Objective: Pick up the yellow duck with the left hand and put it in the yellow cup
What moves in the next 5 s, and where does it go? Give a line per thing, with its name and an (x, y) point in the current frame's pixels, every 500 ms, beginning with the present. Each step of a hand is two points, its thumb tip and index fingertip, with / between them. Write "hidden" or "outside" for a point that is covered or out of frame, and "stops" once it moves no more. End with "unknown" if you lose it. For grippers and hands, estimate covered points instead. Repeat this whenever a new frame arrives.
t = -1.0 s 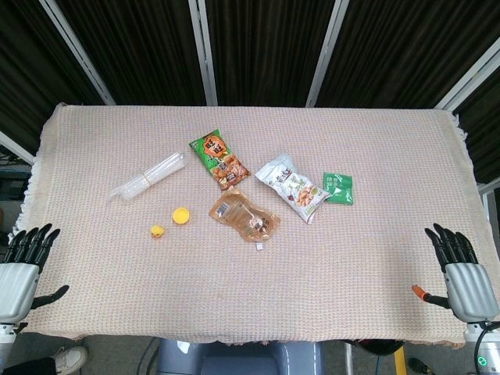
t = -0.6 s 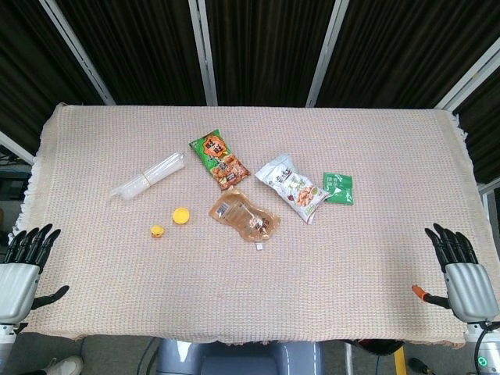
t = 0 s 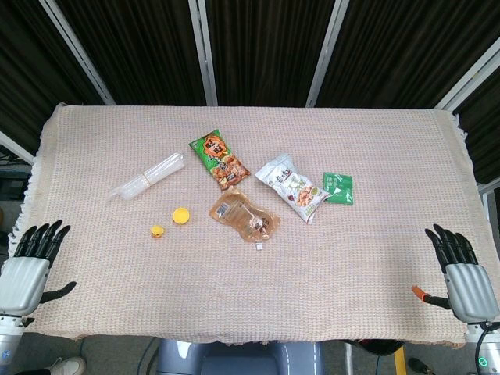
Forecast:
small yellow duck: (157, 231) (157, 231) (157, 231) (157, 231) (157, 231) (162, 228) (174, 221) (180, 216) stops
left robot hand: (75, 283)/(70, 227) (106, 256)/(109, 223) (140, 242)/(144, 215) (148, 240)/(151, 218) (155, 239)/(158, 222) (162, 236)/(165, 221) (174, 228)/(176, 214) (179, 222)/(182, 207) (179, 221)/(183, 201) (167, 230)/(172, 198) (117, 262)/(121, 209)

